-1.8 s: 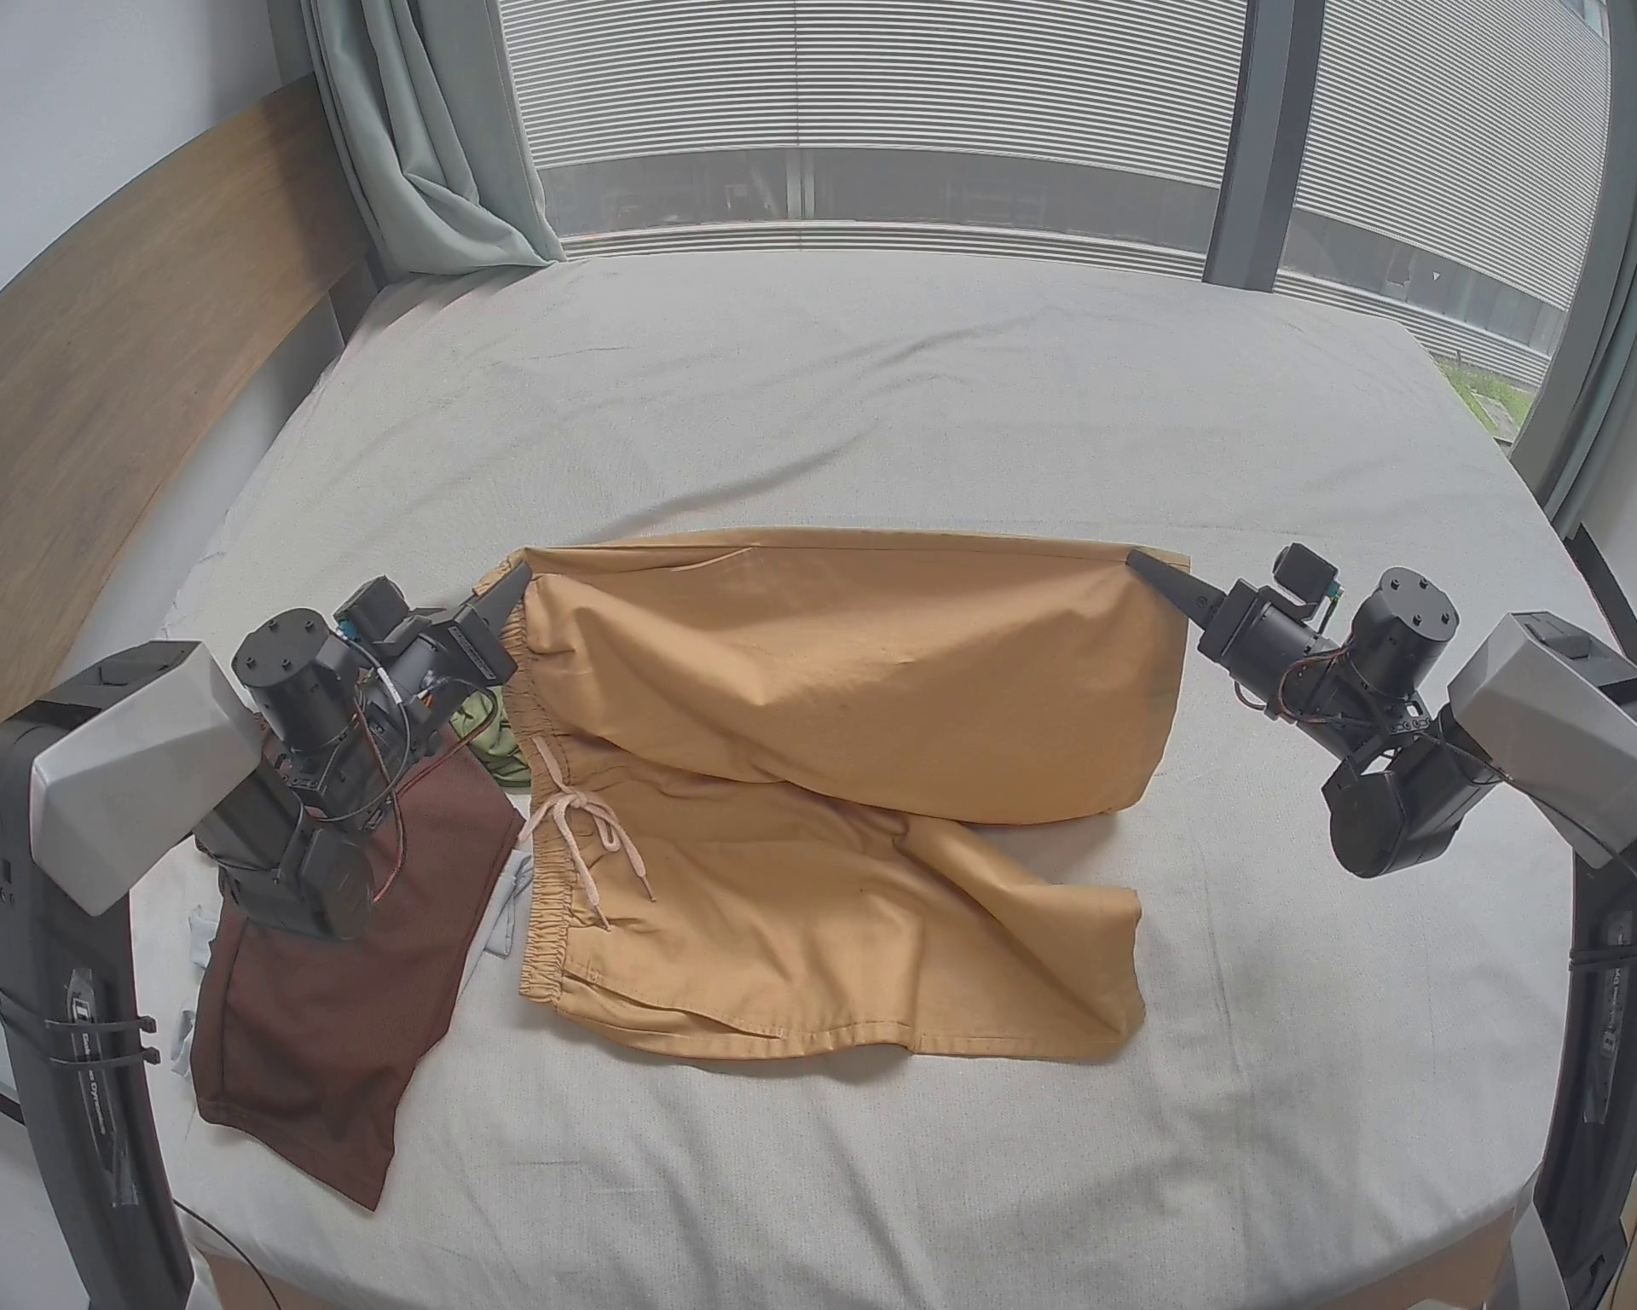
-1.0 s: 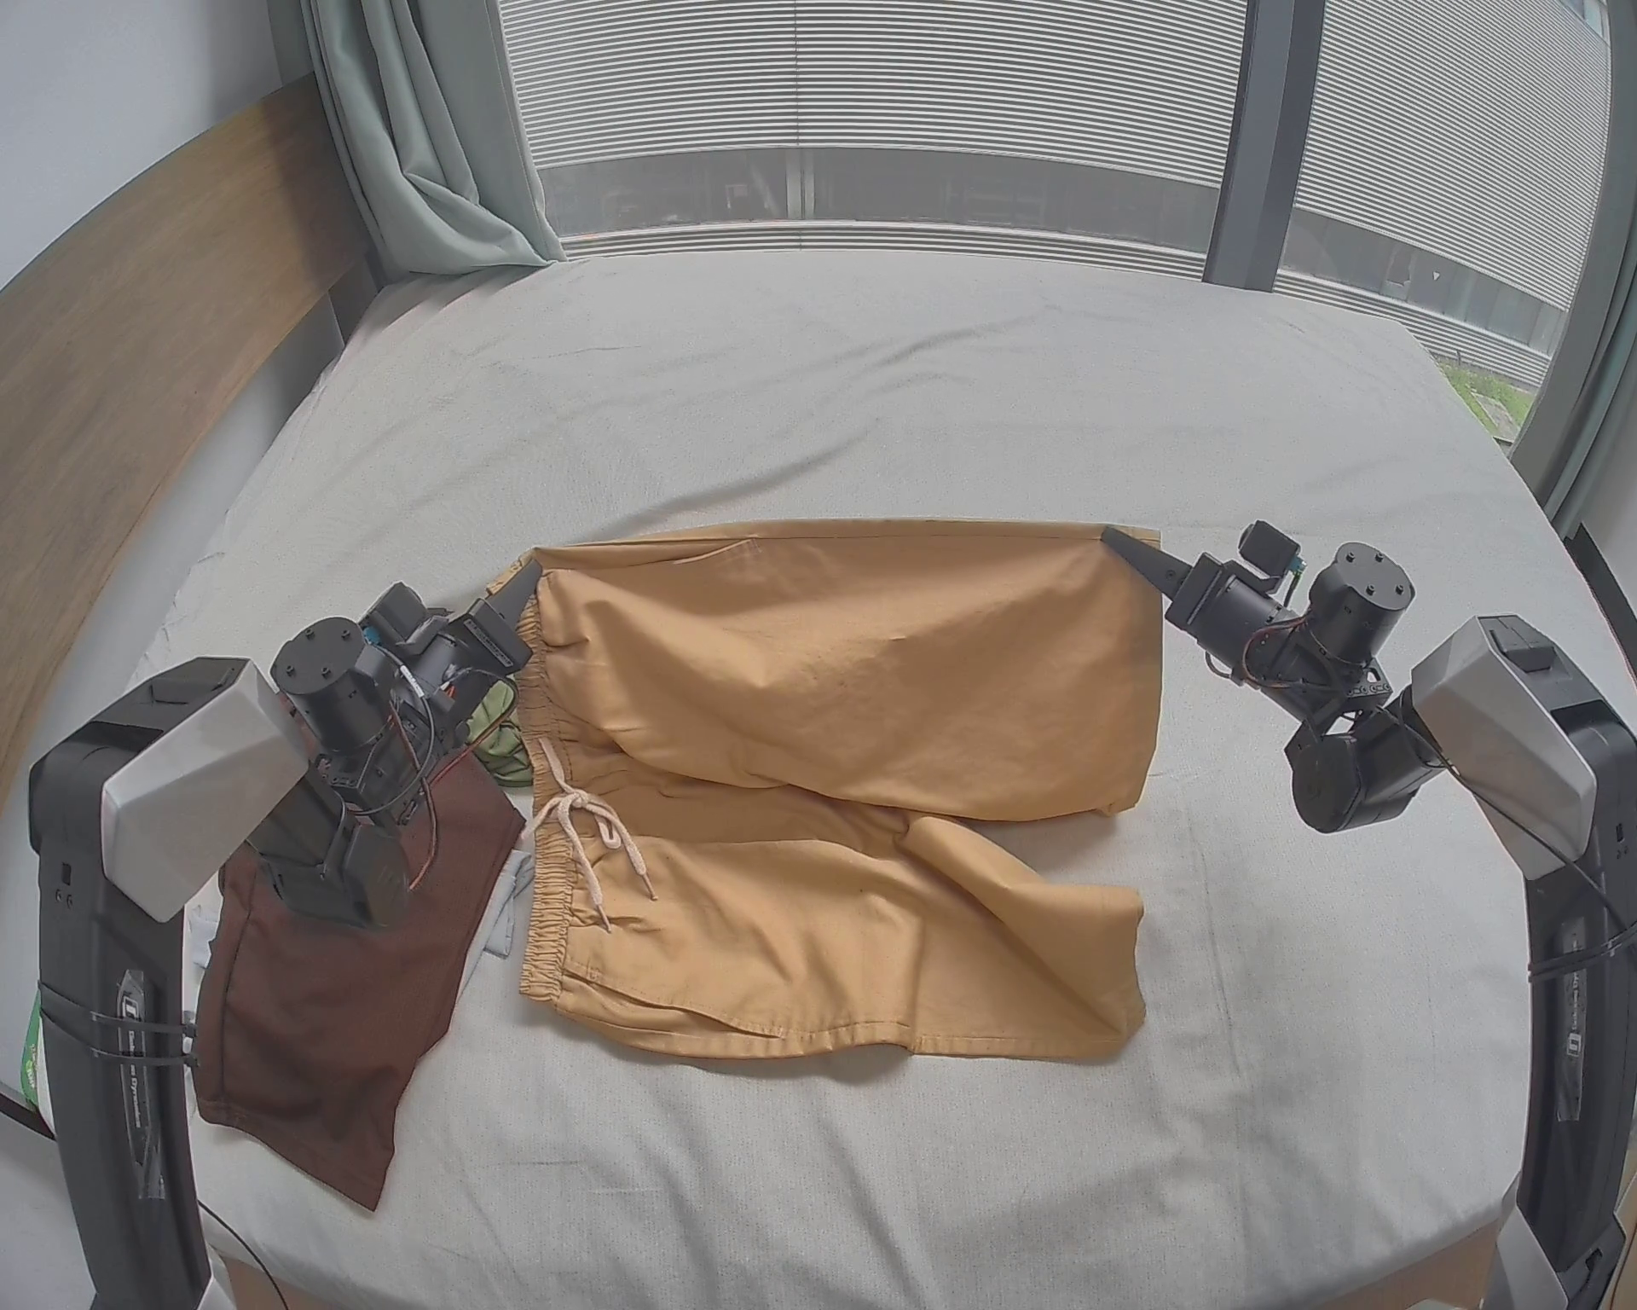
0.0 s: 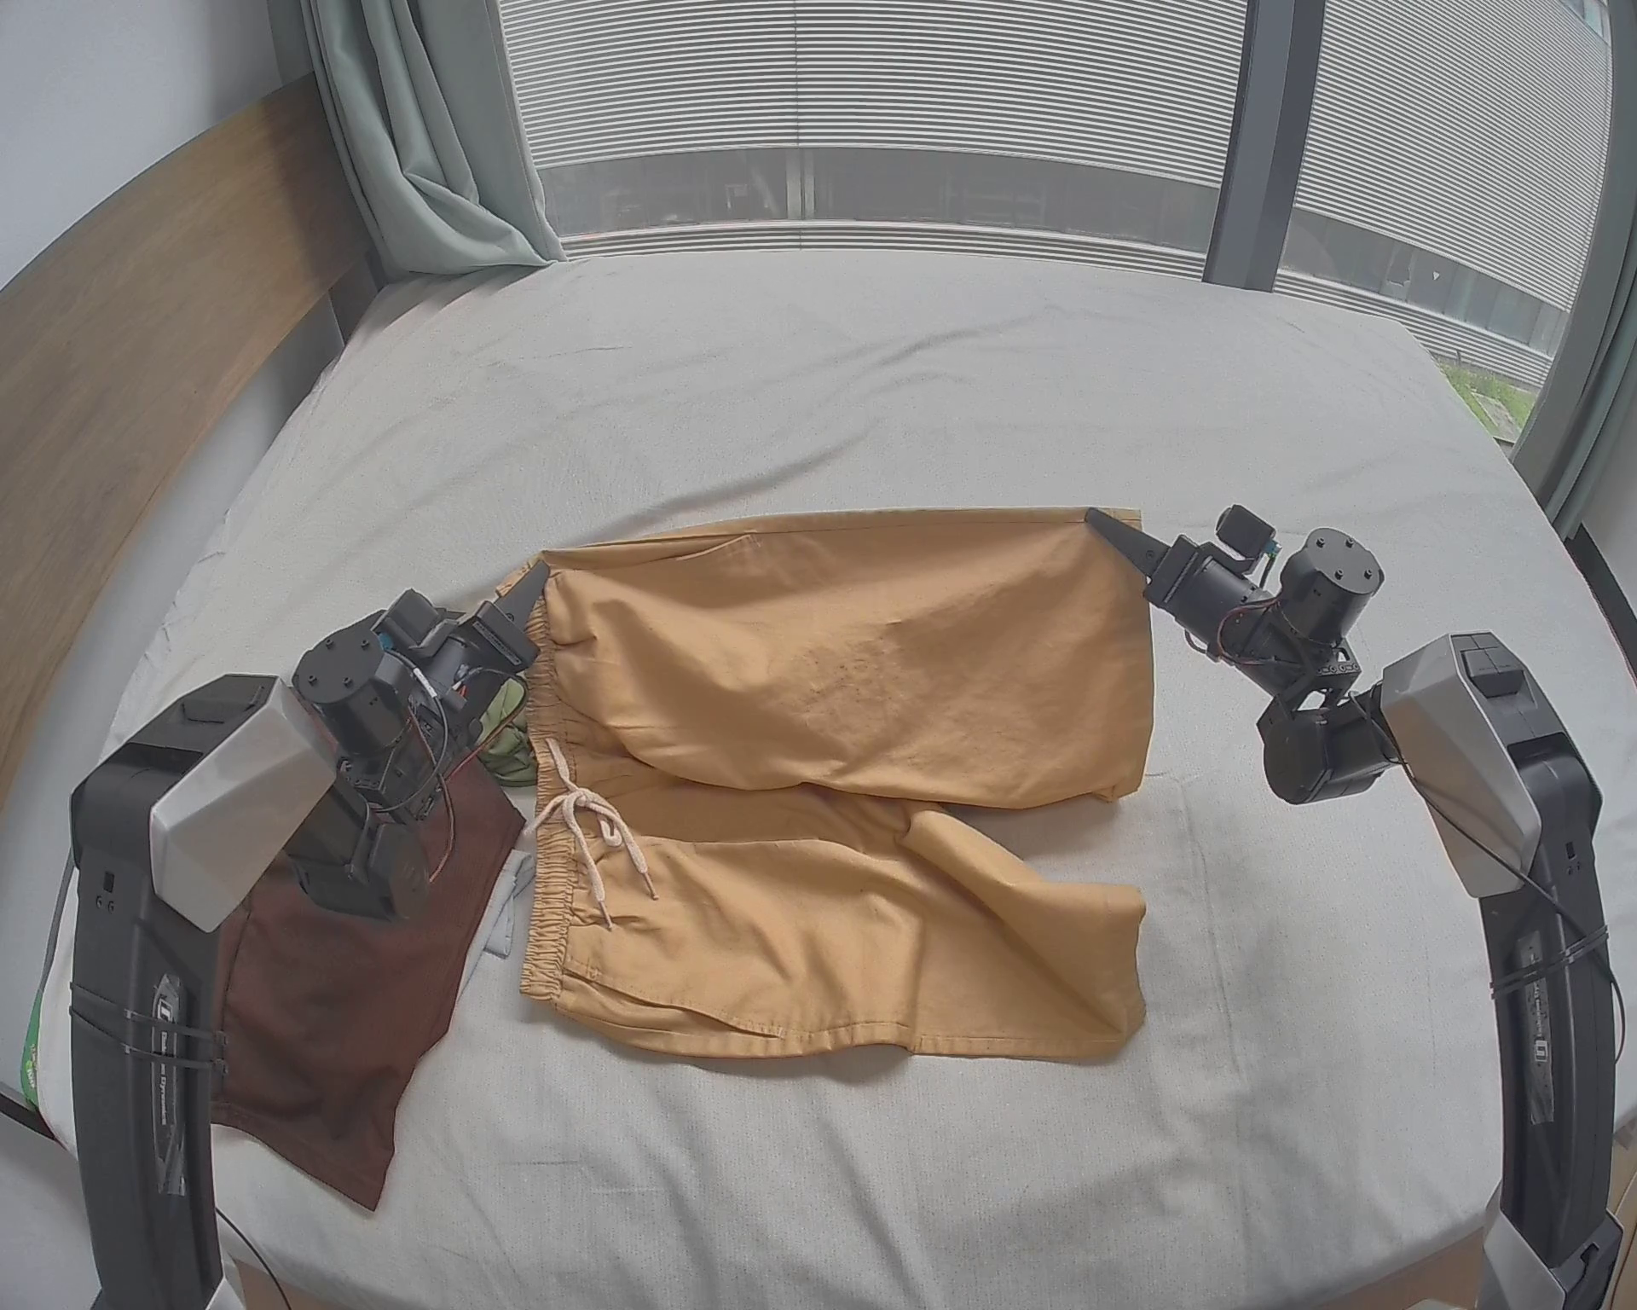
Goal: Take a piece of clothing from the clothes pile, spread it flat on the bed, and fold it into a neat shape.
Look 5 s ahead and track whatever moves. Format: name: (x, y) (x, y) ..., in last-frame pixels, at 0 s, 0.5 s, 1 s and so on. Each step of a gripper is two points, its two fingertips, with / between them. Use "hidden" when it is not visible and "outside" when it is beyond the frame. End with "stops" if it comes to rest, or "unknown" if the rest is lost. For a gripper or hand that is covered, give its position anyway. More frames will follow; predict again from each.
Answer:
tan drawstring shorts: (826, 775) (821, 794) (815, 814) (811, 829) stops
robot's left gripper: (537, 576)/(542, 573) (528, 623)/(581, 581) (519, 671)/(574, 626) (493, 700)/(551, 653) (477, 740)/(532, 695) (471, 758)/(532, 734) (471, 798)/(544, 810) (476, 814)/(552, 833) (479, 819)/(555, 837) stops
robot's right gripper: (1096, 513)/(1098, 514) (1085, 502)/(1121, 526) (1086, 556)/(1122, 581) (1095, 609)/(1130, 633) (1116, 627)/(1152, 650) (1150, 650)/(1180, 675) (1127, 736)/(1169, 749) (1110, 822)/(1157, 837) (1089, 889)/(1141, 898) (1061, 882)/(1110, 904) (1064, 849)/(1110, 874)

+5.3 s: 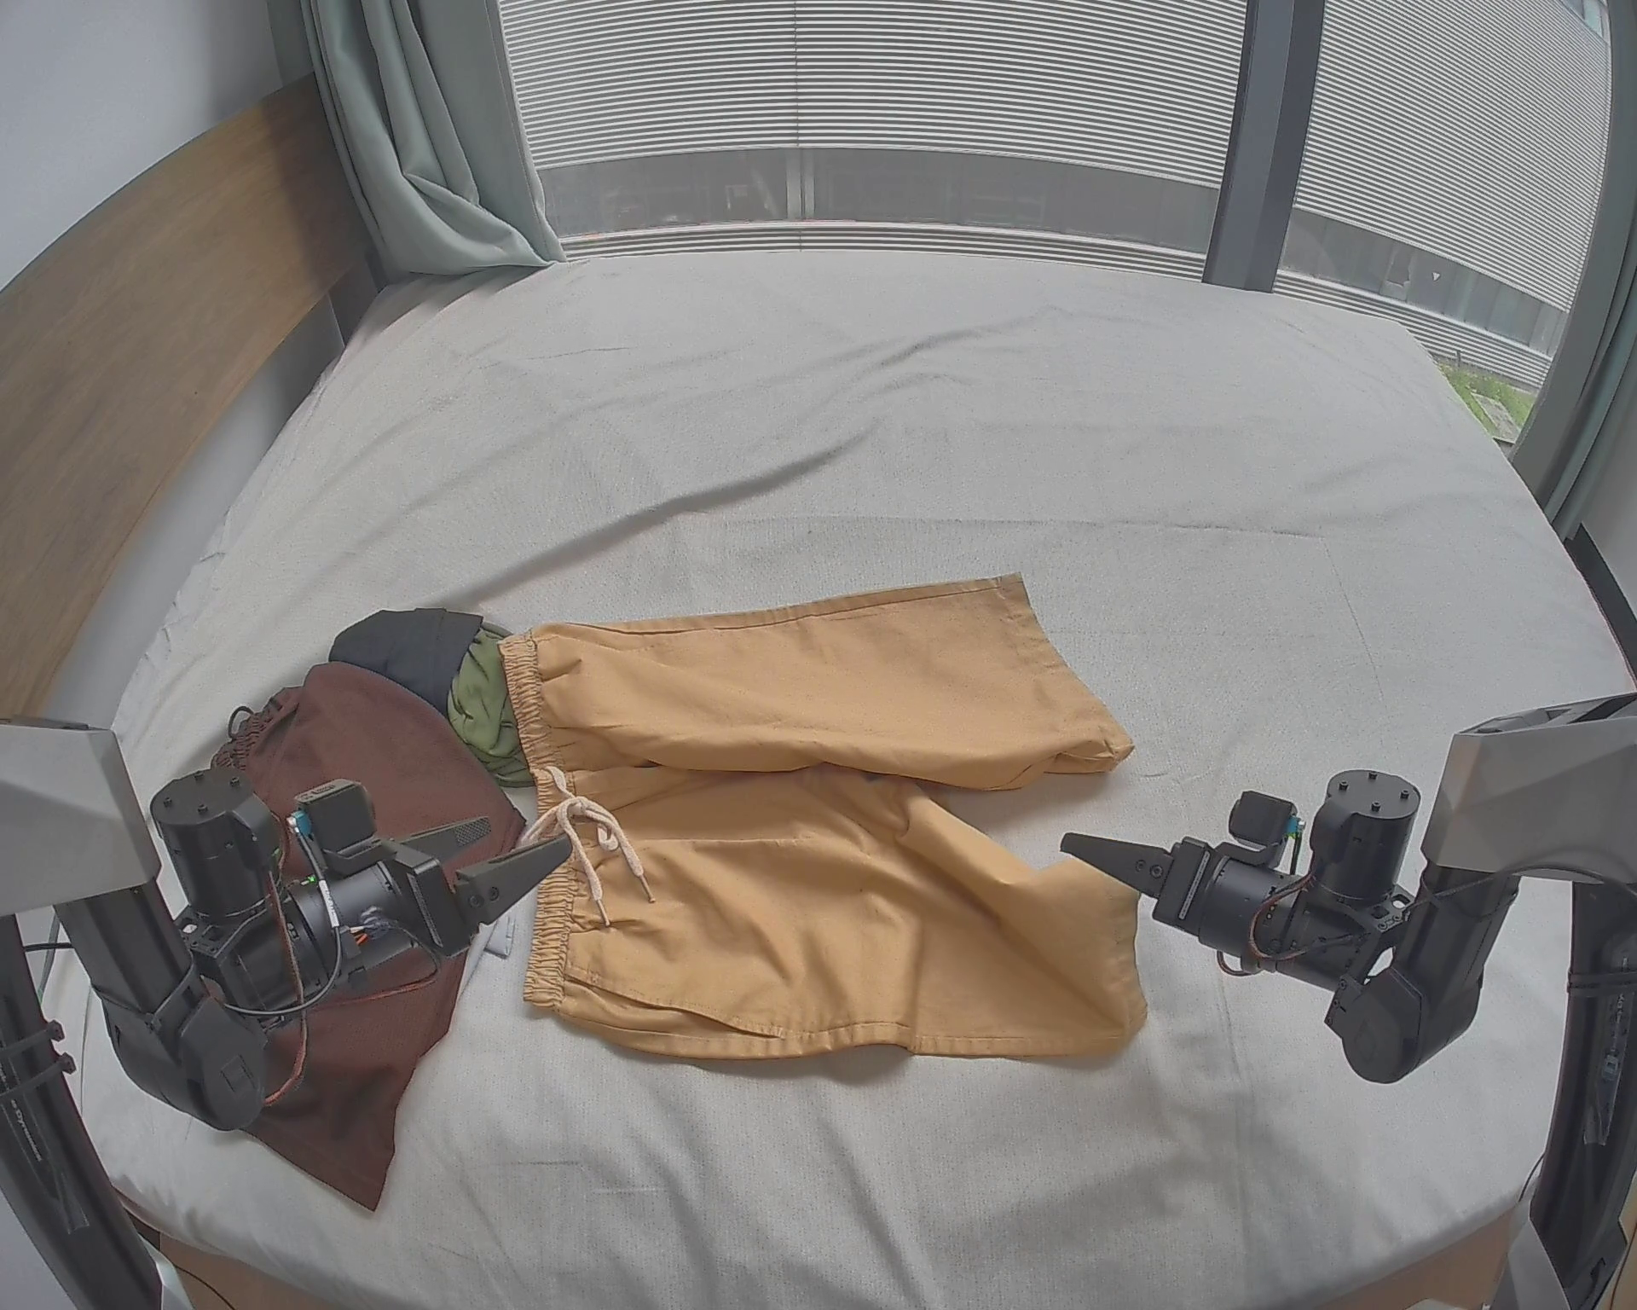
robot's left gripper: (490, 828)/(567, 847) (492, 830)/(569, 850) (497, 835)/(574, 856) (495, 843)/(572, 861) (496, 849)/(573, 867) (496, 851)/(572, 869) (493, 861)/(570, 879) (492, 905)/(567, 918) (498, 940)/(572, 948) (515, 979)/(588, 985) (527, 995)/(599, 995)
robot's right gripper: (1068, 837)/(1110, 859) (1104, 831)/(1106, 833) (1146, 788)/(1148, 790) (1156, 788)/(1158, 789) (1147, 788)/(1157, 794) (1126, 765)/(1183, 781) (1093, 827)/(1150, 800) (1073, 855)/(1131, 820) stops

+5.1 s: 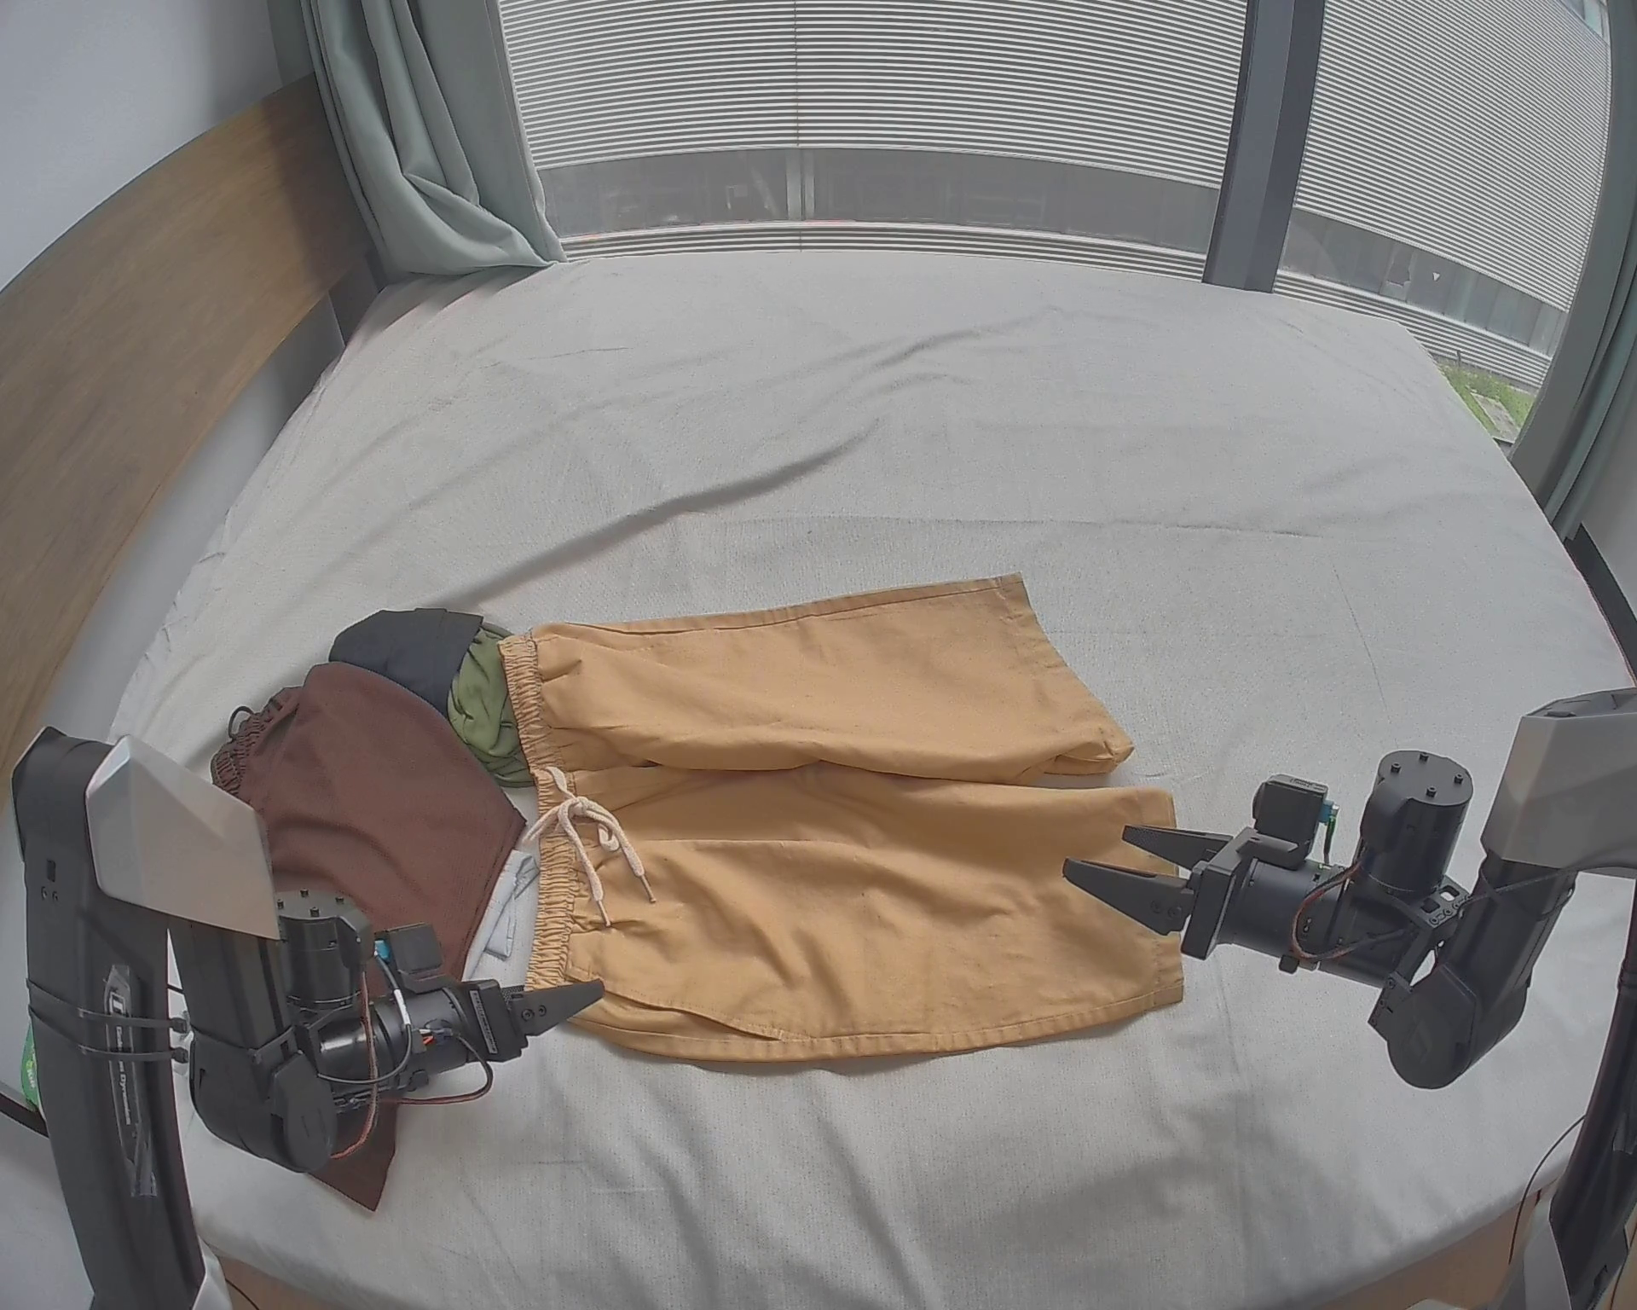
tan drawstring shorts: (839, 821) (839, 821) (839, 821) (839, 821) (839, 821) (839, 821) (839, 821) (839, 835) (839, 853) (839, 862) (839, 866)
robot's left gripper: (531, 997)/(602, 993) (539, 991)/(609, 979) (567, 989)/(573, 988) (568, 990)/(574, 989) (569, 989)/(575, 988) (569, 988)/(575, 987) (569, 988)/(575, 988) (566, 996)/(572, 995) (537, 1029)/(542, 1029) (528, 1047)/(533, 1047) (506, 1046)/(565, 1054)
robot's right gripper: (1069, 861)/(1127, 828) (1071, 859)/(1129, 826) (1082, 891)/(1143, 850) (1120, 962)/(1183, 919) (1129, 998)/(1193, 957) (1111, 1017)/(1164, 976) (1136, 999)/(1160, 979) (1152, 998)/(1154, 996) (1157, 1047)/(1160, 1044) (1165, 1087)/(1168, 1084) (1134, 1066)/(1182, 1025)

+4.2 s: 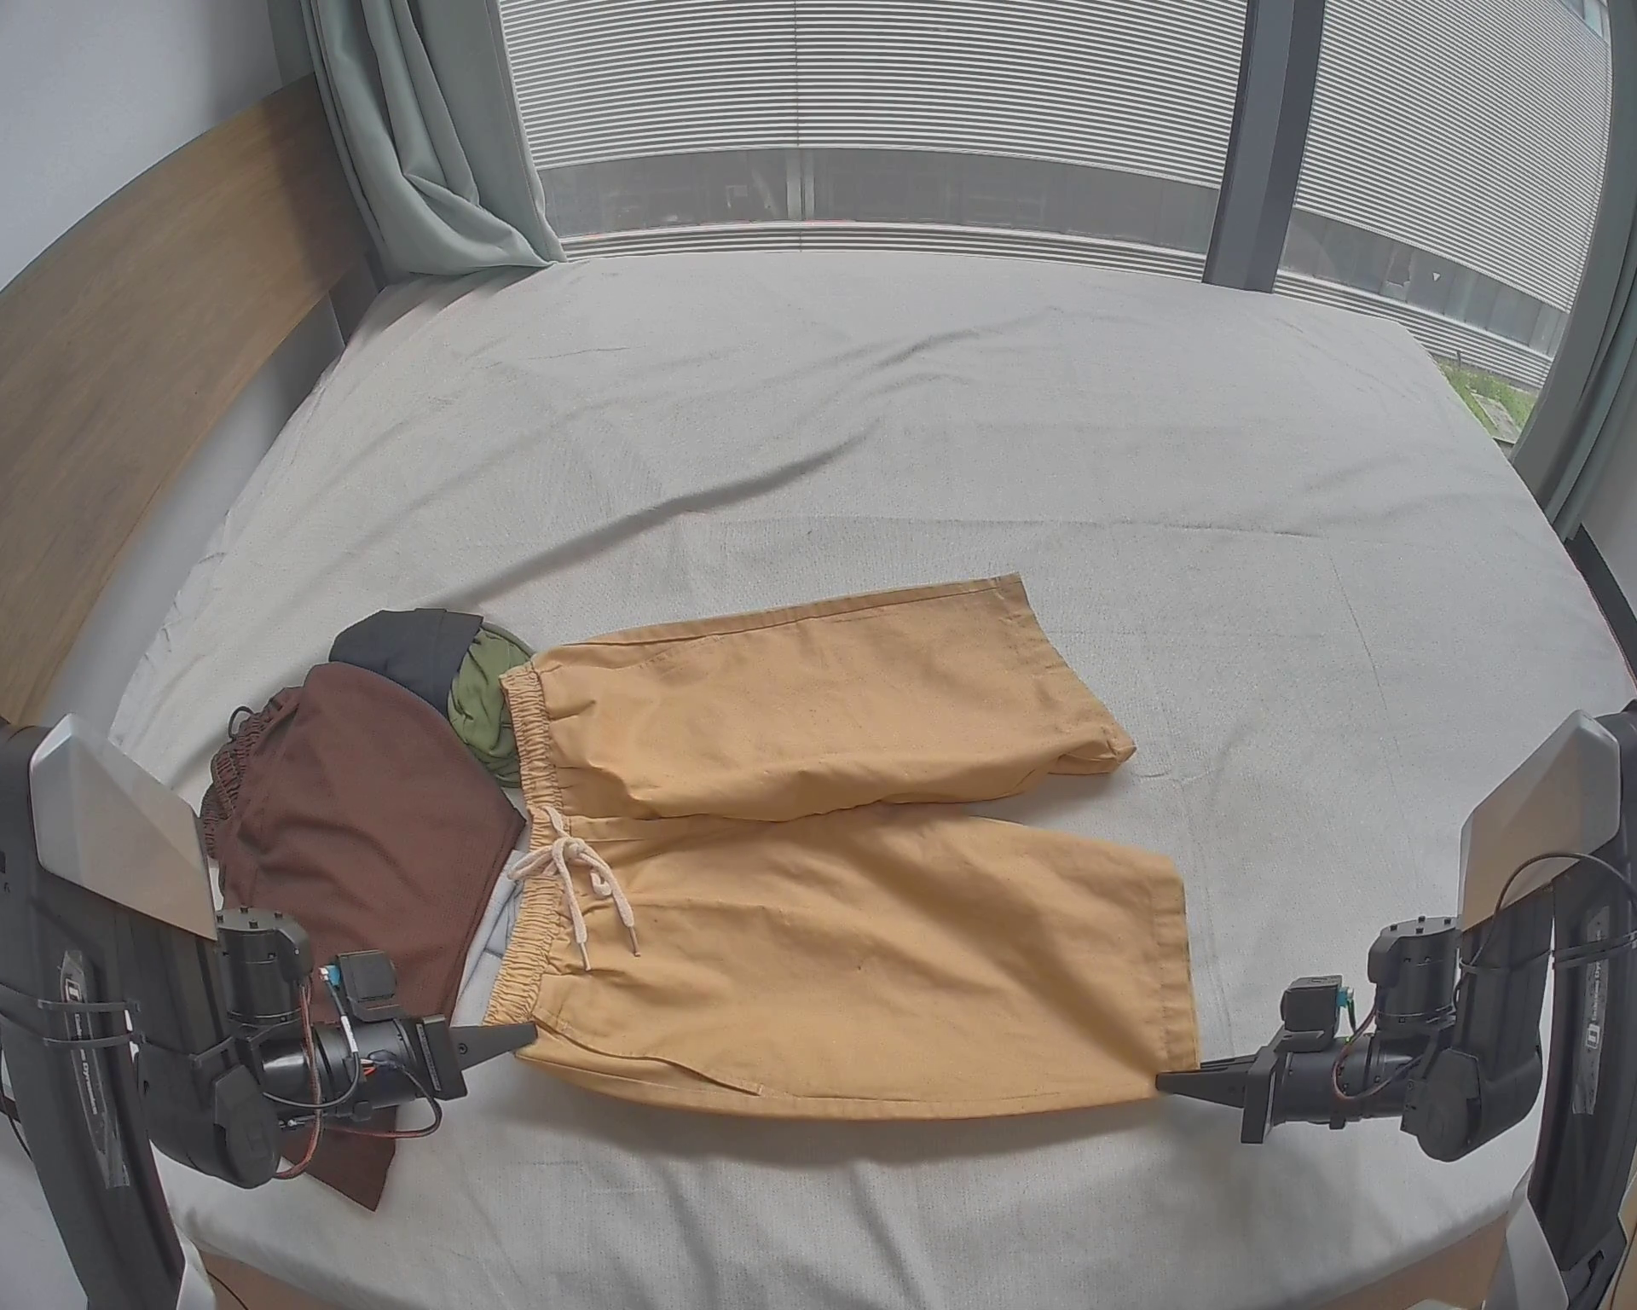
robot's left gripper: (528, 1033)/(532, 1033) (528, 1050)/(535, 1051) (504, 1042)/(566, 1052) stops
robot's right gripper: (1162, 1076)/(1164, 1073) (1163, 1091)/(1171, 1084) (1125, 981)/(1173, 959) (1089, 840)/(1129, 846) (1105, 811)/(1144, 819) (1112, 819)/(1152, 827) (1110, 854)/(1151, 861) (1105, 830)/(1144, 841) (1124, 826)/(1128, 827) (1130, 792)/(1132, 793) (1154, 761)/(1156, 762)

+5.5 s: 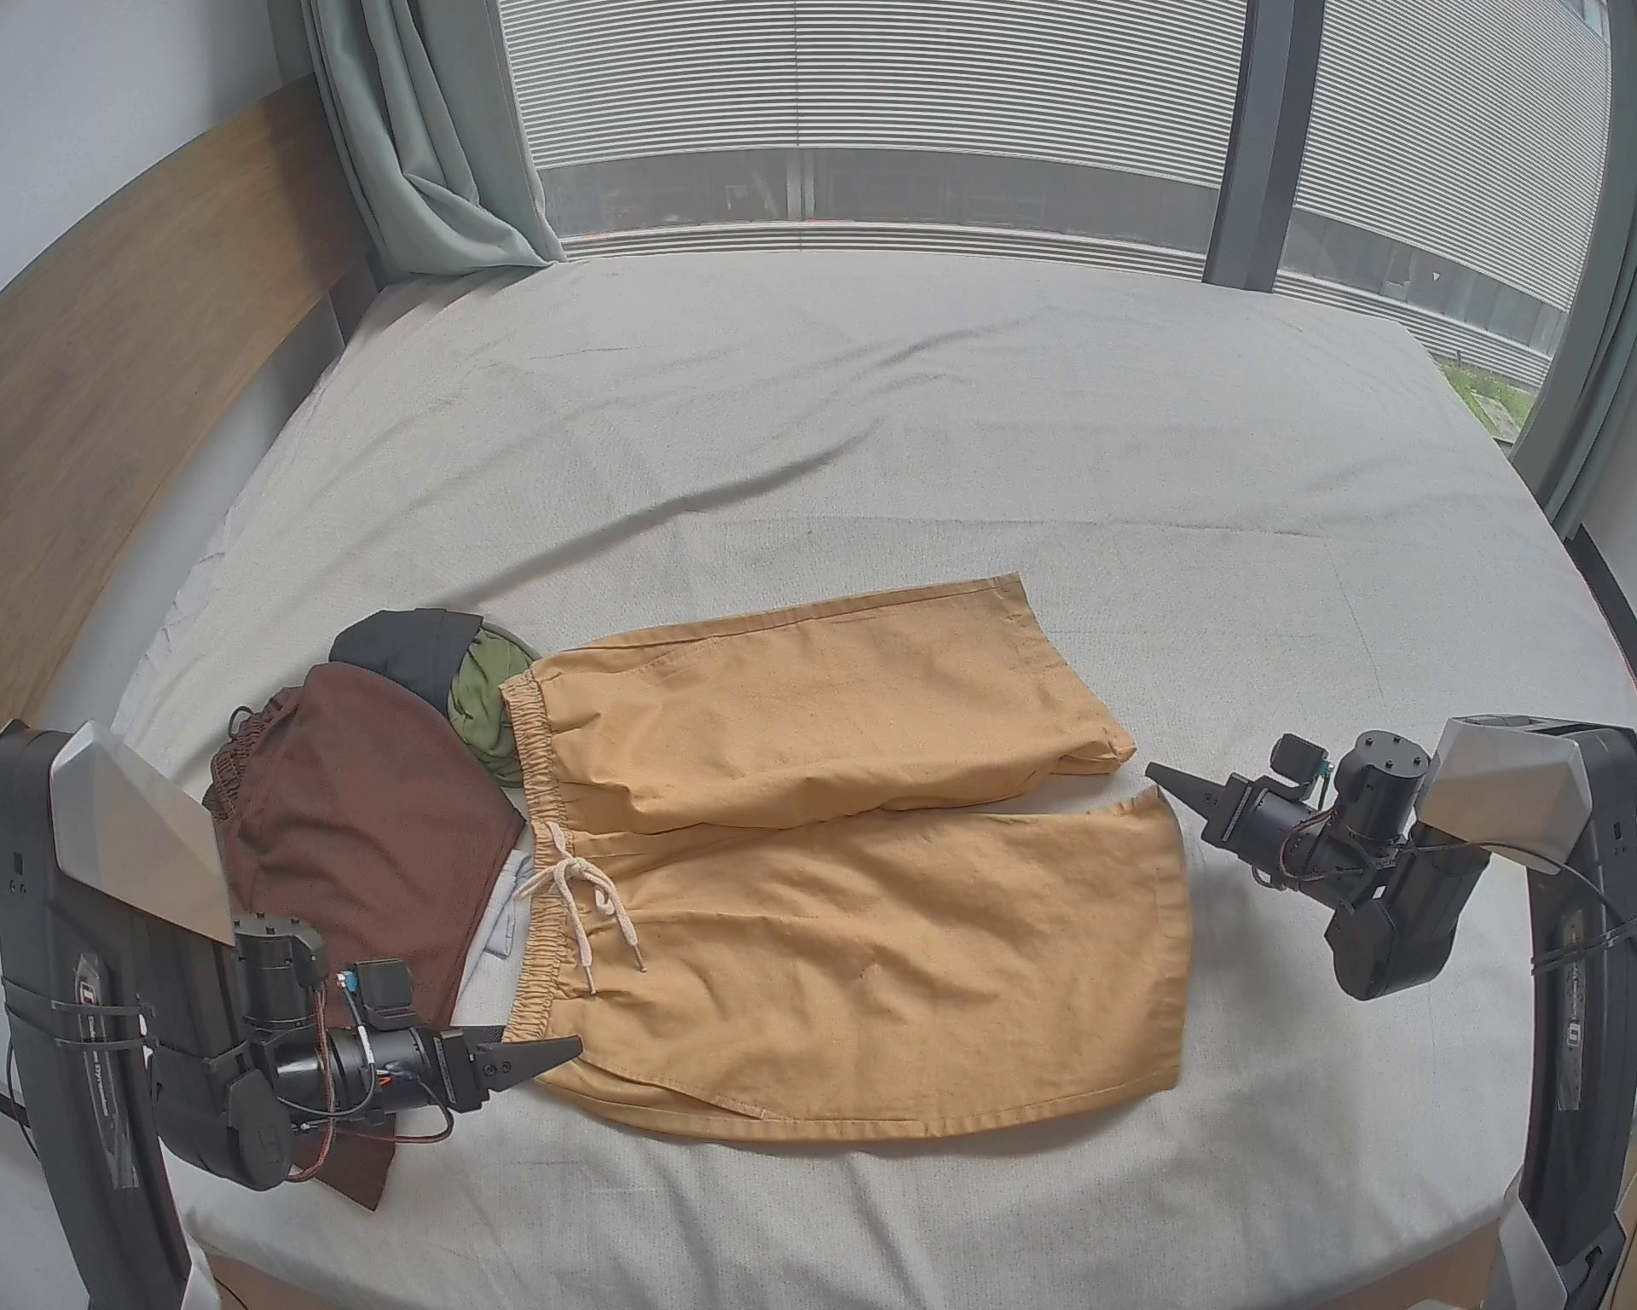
robot's left gripper: (515, 1035)/(579, 1049) (515, 1036)/(578, 1051) (512, 1035)/(575, 1049) (517, 1042)/(578, 1055) (550, 1056)/(555, 1057) stops
robot's right gripper: (1152, 766)/(1157, 767) (1144, 806)/(1189, 815) (1167, 890)/(1218, 876) (1173, 883)/(1224, 867) (1174, 903)/(1225, 886) (1157, 1038)/(1214, 1005) (1148, 1081)/(1203, 1055) (1124, 1098)/(1170, 1077) (1131, 1082)/(1169, 1059) stops

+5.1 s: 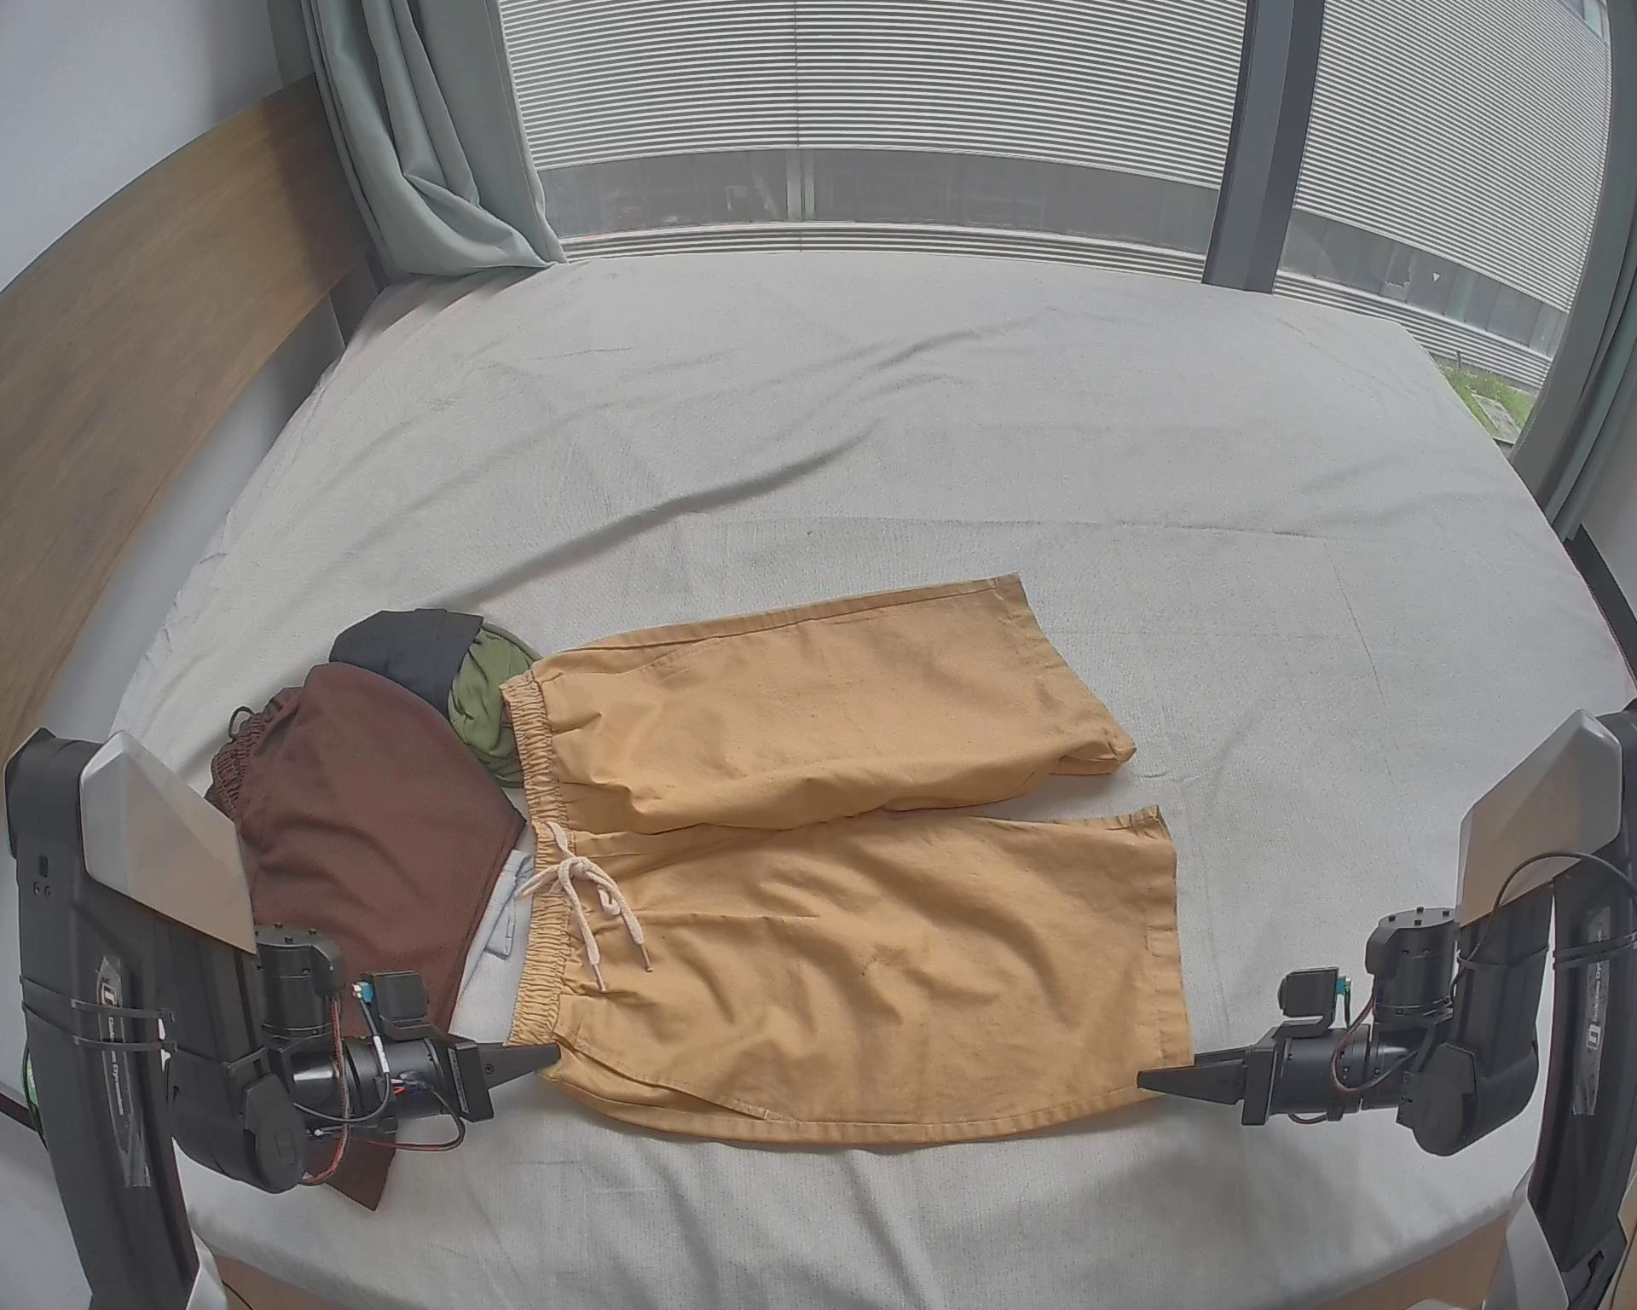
tan drawstring shorts: (844, 867) (847, 867) (847, 886) (846, 892) (845, 890) (844, 888) (837, 860) (830, 832) (824, 803) (844, 783) (854, 773)
robot's left gripper: (554, 1054)/(559, 1055) (557, 1061)/(562, 1062) (536, 1081)/(540, 1082) (520, 1117)/(524, 1121) (520, 1121)/(524, 1125) (525, 1025)/(529, 1028) (519, 956)/(523, 957) (513, 926)/(516, 927) (507, 904)/(512, 904) (498, 880)/(503, 879) (494, 862)/(498, 861)
robot's right gripper: (1140, 1075)/(1161, 1063) (1152, 1073)/(1154, 1072) (1166, 1101)/(1168, 1099) (1172, 1124)/(1174, 1121) (1175, 1114)/(1177, 1111) (1180, 1026)/(1182, 1023) (1198, 959)/(1199, 957) (1226, 905)/(1227, 902) (1227, 802)/(1228, 801) (1194, 676)/(1195, 676) (1152, 610)/(1152, 611)

